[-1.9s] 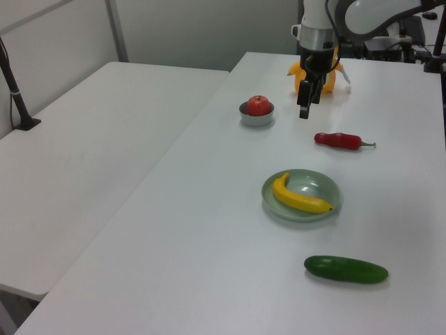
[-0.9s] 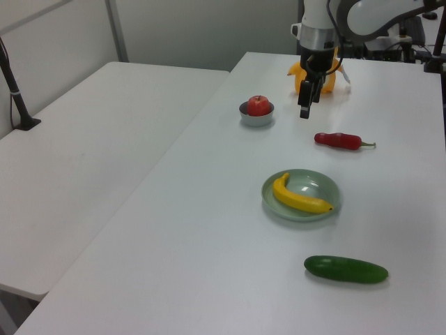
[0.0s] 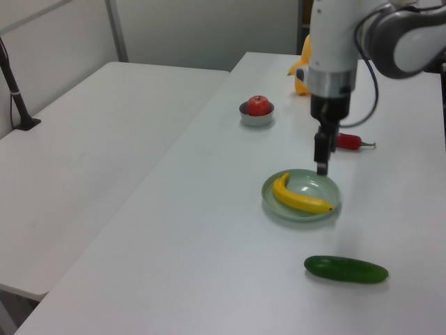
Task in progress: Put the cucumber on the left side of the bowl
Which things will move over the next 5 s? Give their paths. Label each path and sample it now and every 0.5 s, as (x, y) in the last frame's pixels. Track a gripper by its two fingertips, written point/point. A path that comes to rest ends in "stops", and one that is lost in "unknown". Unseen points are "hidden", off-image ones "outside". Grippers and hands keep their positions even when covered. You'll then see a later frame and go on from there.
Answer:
green cucumber: (346, 269) (346, 269) (346, 269) (346, 269) (345, 267) (336, 258) (309, 220) (294, 191) (288, 178) (287, 171) (285, 156)
gripper: (332, 156)/(324, 177) (353, 201)/(343, 227) (357, 236)/(349, 265) (350, 248)/(344, 279) (334, 262)/(330, 283) (326, 259)/(323, 275) (298, 218)/(291, 231) (281, 182)/(272, 192) (280, 175)/(270, 185) (279, 166)/(269, 176) (278, 153)/(270, 163)

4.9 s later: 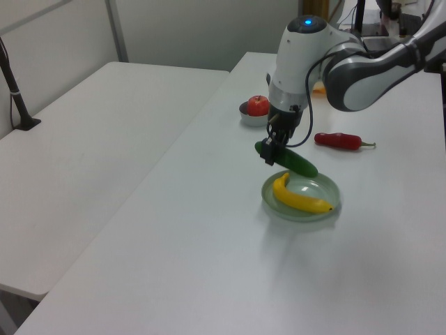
green cucumber: (286, 159) (274, 134) (264, 116) (260, 116) (260, 118) (263, 117) (266, 127) stops
gripper: (278, 156)/(270, 166) (270, 129)/(262, 138) (259, 112)/(250, 119) (253, 111)/(246, 120) (254, 113)/(247, 123) (256, 110)/(249, 119) (259, 104)/(247, 122) (258, 102)/(245, 120) (269, 94)/(253, 111) (295, 84)/(278, 99) (312, 88)/(296, 102)

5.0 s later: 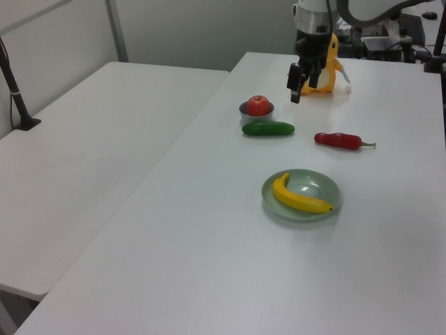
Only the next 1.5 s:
gripper: (312, 88)/(296, 102) (317, 97)/(300, 111) stops

